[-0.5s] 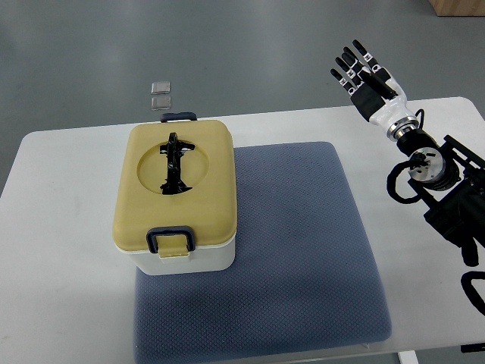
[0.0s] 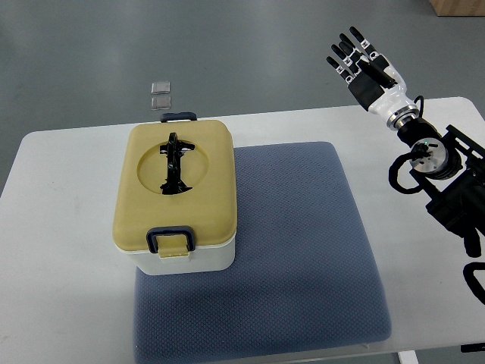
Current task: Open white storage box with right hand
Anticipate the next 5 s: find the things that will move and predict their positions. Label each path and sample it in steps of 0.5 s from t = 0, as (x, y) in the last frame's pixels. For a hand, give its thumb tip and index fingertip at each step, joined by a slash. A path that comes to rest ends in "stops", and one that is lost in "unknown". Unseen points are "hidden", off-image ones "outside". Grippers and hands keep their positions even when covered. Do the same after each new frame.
yellow box lid with black handle: (176, 184) (176, 184) (176, 184) (176, 184) (176, 184) (174, 184) (170, 159) (254, 152) (289, 191) (306, 240) (330, 241)
white and black robot hand: (361, 62)/(352, 29) (305, 88)/(272, 51) (248, 115)/(193, 74) (210, 137)/(147, 95) (190, 153)/(130, 116) (177, 154)/(140, 144) (179, 123)/(148, 123) (267, 116)/(236, 114) (304, 158)/(268, 150) (321, 211)/(278, 196) (343, 217)/(285, 177)

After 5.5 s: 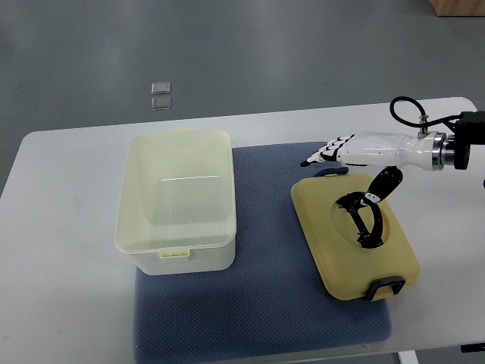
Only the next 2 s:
white and black robot hand: (365, 200)/(302, 165) (332, 182)/(281, 133) (334, 67)/(313, 10) (372, 46)/(361, 16) (362, 75)/(354, 36)

